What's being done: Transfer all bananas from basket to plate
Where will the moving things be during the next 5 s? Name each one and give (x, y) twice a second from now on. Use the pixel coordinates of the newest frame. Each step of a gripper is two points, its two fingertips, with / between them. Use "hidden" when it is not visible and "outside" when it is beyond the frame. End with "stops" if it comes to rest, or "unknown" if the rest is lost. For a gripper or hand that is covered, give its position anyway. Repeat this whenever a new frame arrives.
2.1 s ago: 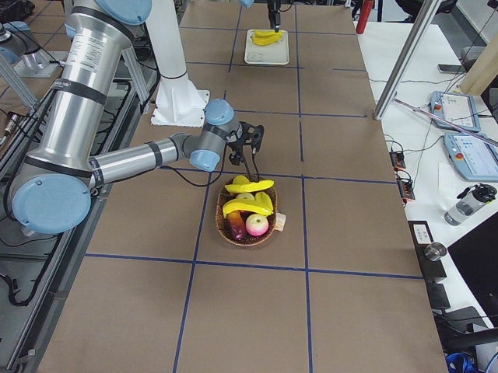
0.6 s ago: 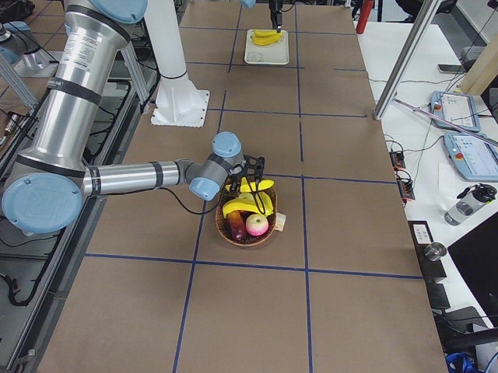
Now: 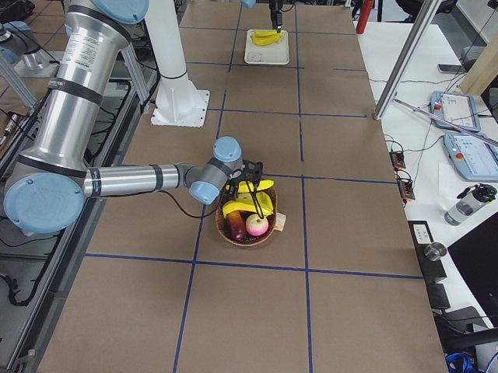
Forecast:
yellow banana: (250, 186) (253, 183) (256, 179) (264, 164) (276, 135) (279, 112) (273, 94) (267, 76) (265, 70) stops
robot's left gripper: (274, 29)/(278, 33) (274, 30)/(278, 33) (274, 30)/(278, 33) (276, 30)/(279, 34) (278, 38)/(283, 40) (275, 48)/(281, 48) (270, 57)/(277, 55) (264, 65)/(271, 62) (262, 70)/(269, 68) (263, 72)/(268, 70) (265, 73)/(267, 72)
robot's right gripper: (240, 175)/(236, 196) (239, 178)/(236, 192) (238, 178)/(236, 187) (244, 166)/(242, 176) (261, 141)/(260, 150) (264, 99)/(264, 106) (254, 80)/(253, 88) (250, 74)/(250, 81) (249, 72)/(249, 79) (249, 72)/(248, 79) (248, 67)/(248, 79)

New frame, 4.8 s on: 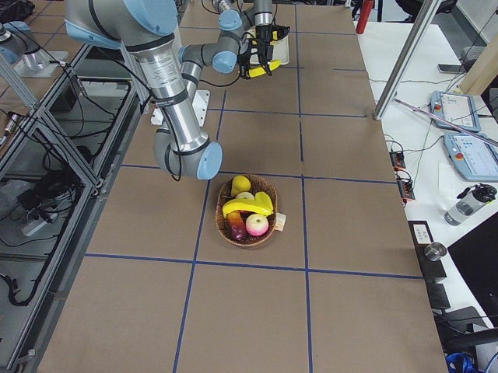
yellow banana: (265, 69) (264, 69) (269, 62) (270, 50) (269, 39) (269, 43) stops
robot's left gripper: (264, 73)/(267, 72) (265, 72)/(267, 71) (272, 66)/(275, 67) (276, 49)/(278, 51) (271, 40)/(273, 43) (272, 42)/(273, 45) (273, 36)/(276, 42) (277, 31)/(281, 35) (279, 35)/(283, 40) (275, 42)/(279, 46) (273, 48)/(277, 52)
robot's right gripper: (249, 71)/(248, 78) (248, 62)/(247, 79) (248, 59)/(247, 78) (252, 69)/(250, 87) (254, 73)/(252, 91) (255, 74)/(253, 92) (253, 85)/(250, 102) (246, 110)/(244, 127) (245, 148)/(245, 164) (245, 179)/(245, 194) (243, 193)/(242, 208)

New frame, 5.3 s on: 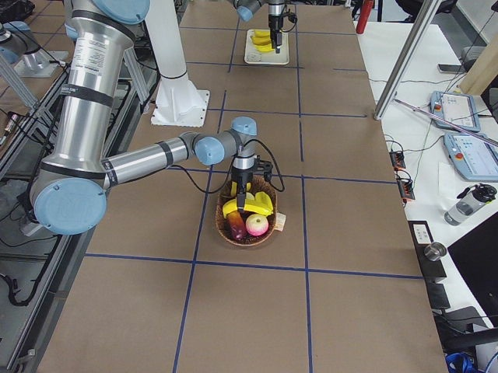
large yellow banana: (246, 207) (246, 207) (246, 207) (246, 207) (250, 205) (254, 203) (263, 182) (274, 142) (268, 115) (261, 88) (258, 74)
robot's left gripper: (273, 49)/(277, 53) (273, 50)/(277, 54) (273, 50)/(277, 54) (273, 50)/(277, 54) (273, 50)/(277, 54) (273, 50)/(276, 55) (273, 51)/(277, 55) (274, 52)/(278, 56) (273, 57)/(279, 56) (269, 60)/(276, 56) (260, 69)/(265, 64)
robot's right gripper: (241, 197)/(240, 211) (238, 197)/(238, 211) (238, 197)/(238, 210) (237, 199)/(237, 211) (237, 202)/(237, 210) (242, 204)/(242, 210) (251, 184)/(250, 192) (268, 132)/(268, 140) (261, 96)/(262, 104) (248, 77)/(248, 85) (243, 70)/(243, 78)

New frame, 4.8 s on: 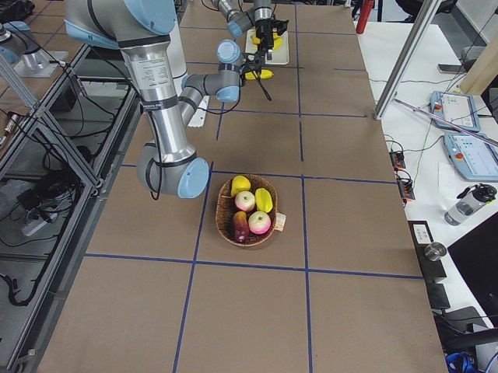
large yellow banana: (258, 75) (258, 74) (257, 74) (257, 74) (258, 73) (273, 65) (271, 55) (269, 53) stops
robot's left gripper: (263, 66)/(269, 61) (256, 73)/(262, 68) (254, 77)/(259, 73) (255, 77)/(256, 75) (257, 76)/(258, 75) (274, 68)/(277, 67) (278, 55)/(280, 56) (271, 50)/(274, 51) (271, 43)/(277, 48) (279, 27)/(283, 31) (285, 3)/(286, 9)
robot's right gripper: (244, 72)/(244, 79) (243, 69)/(243, 77) (242, 69)/(243, 77) (242, 67)/(243, 79) (241, 61)/(242, 81) (243, 61)/(244, 81) (254, 73)/(254, 93) (258, 79)/(258, 99) (260, 85)/(259, 105) (268, 115)/(267, 136) (280, 168)/(283, 190)

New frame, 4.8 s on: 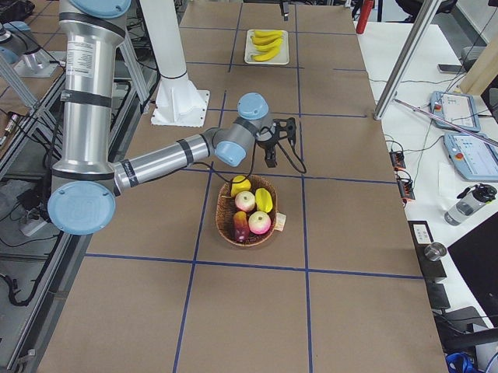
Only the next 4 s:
robot's left gripper: (283, 16)/(286, 21) outside/(285, 1) outside outside stops
robot's right gripper: (274, 141)/(274, 162) (283, 193)/(289, 217) (278, 212)/(283, 240) (275, 223)/(278, 253) (273, 235)/(275, 264) (271, 242)/(272, 272) stops

